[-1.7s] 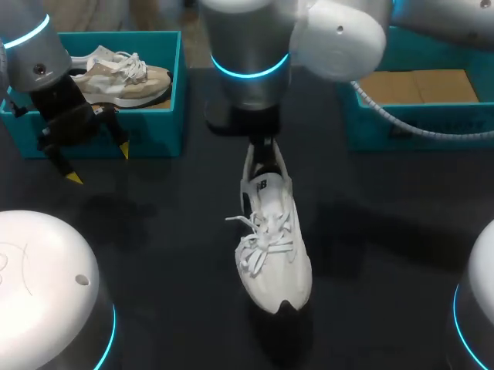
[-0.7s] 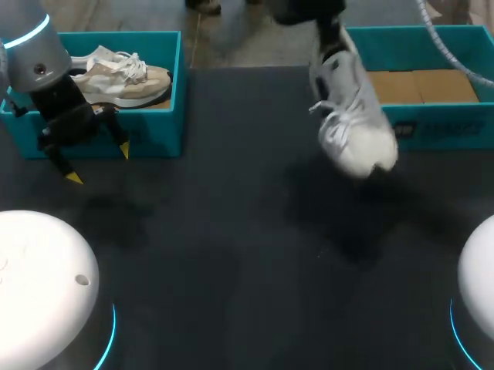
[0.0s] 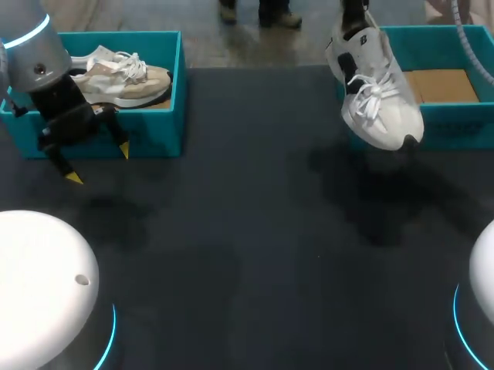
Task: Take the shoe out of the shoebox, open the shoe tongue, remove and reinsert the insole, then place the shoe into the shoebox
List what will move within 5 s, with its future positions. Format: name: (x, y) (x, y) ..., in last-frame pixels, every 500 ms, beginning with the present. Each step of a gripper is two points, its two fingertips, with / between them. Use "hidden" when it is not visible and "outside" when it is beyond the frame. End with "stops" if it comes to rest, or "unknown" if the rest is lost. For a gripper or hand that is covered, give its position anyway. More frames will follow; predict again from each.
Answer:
white sneaker: (374, 85) (403, 49) (422, 37) (426, 41) (425, 42) (418, 30) (431, 27) (438, 32) (431, 46) (425, 57) (429, 58)
robot's right gripper: (350, 22)/(350, 17) outside outside outside (478, 14)/(482, 11) (483, 19)/(489, 17) outside outside outside (488, 51)/(492, 51) outside

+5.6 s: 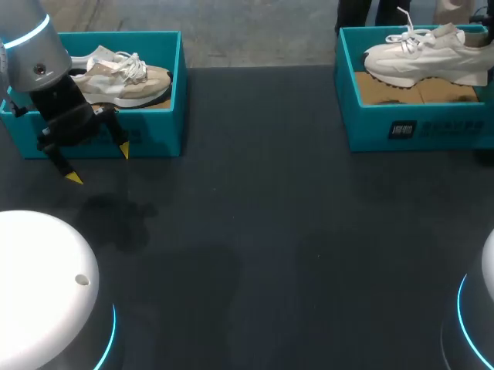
white sneaker: (434, 59) (434, 65) (434, 73) (433, 81) (433, 85) (433, 88) (433, 97) (433, 102) stops
robot's right gripper: outside outside outside outside outside outside (491, 96)/outside (490, 103)/outside (487, 108)/(492, 107) stops

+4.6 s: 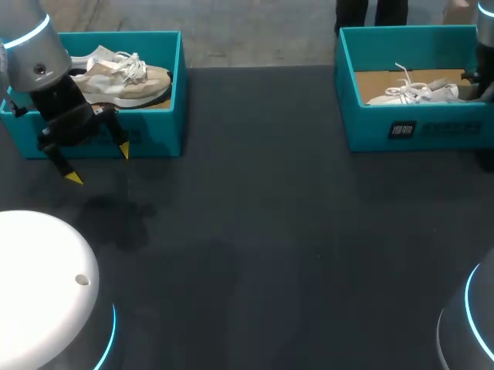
robot's left gripper: (123, 157)/(83, 180) (123, 157)/(83, 180) (123, 157)/(83, 180) (123, 157)/(83, 180) (123, 157)/(83, 180) (123, 157)/(83, 180) (123, 157)/(83, 180) (123, 157)/(83, 180) (123, 157)/(83, 180) (121, 157)/(82, 180) (111, 135)/(70, 152)
robot's right gripper: (487, 107)/(492, 106) (486, 105)/(491, 104) (484, 109)/(489, 109) (480, 107)/(492, 106) (480, 99)/outside (476, 82)/outside (470, 68)/outside (465, 75)/outside (461, 86)/outside stops

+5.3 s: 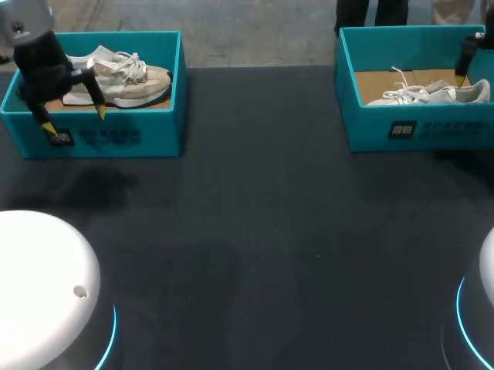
robot's left gripper: (100, 117)/(59, 130) (74, 83)/(33, 91) (71, 66)/(31, 75) (65, 56)/(26, 59) (70, 54)/(34, 54) (71, 51)/(36, 48) (70, 51)/(35, 48) (72, 55)/(37, 52) (72, 63)/(38, 59) (75, 65)/(41, 62) (78, 71)/(45, 69)

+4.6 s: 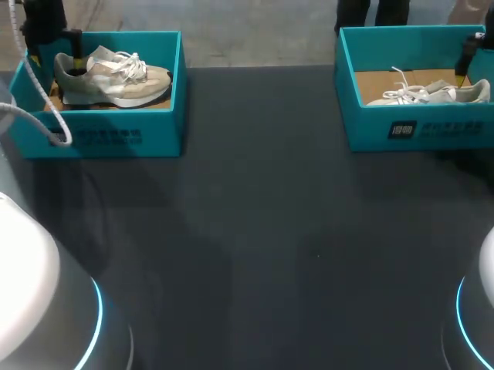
beige and white sneaker: (112, 80) (112, 80) (112, 80) (112, 80) (113, 79) (112, 73) (103, 55) (88, 27) (84, 14) (89, 29) (103, 67)
robot's left gripper: (76, 66)/(42, 63) (78, 72)/(45, 70) (79, 77)/(48, 76) (79, 81)/(51, 80) (73, 82)/(56, 82) (67, 81)/(60, 81) (56, 62)/(50, 62) (35, 35)/(28, 35) (26, 14)/(18, 14) (22, 33)/(13, 32) (36, 85)/(26, 85)

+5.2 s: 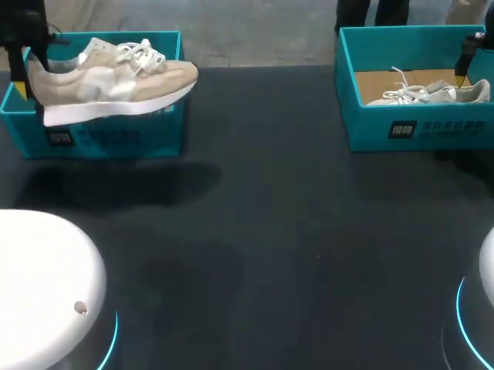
beige and white sneaker: (110, 84) (131, 108) (147, 134) (168, 172) (208, 226) (234, 254) (254, 261) (266, 261) (271, 263) stops
robot's left gripper: (39, 98)/(29, 98) (50, 117)/(40, 117) (64, 128)/(54, 127) (83, 171)/(73, 170) (124, 220)/(114, 219) (154, 248)/(145, 247) (176, 256)/(168, 255) (191, 257)/(182, 257) (196, 259)/(188, 258) (197, 263)/(189, 262) (203, 263)/(187, 262)

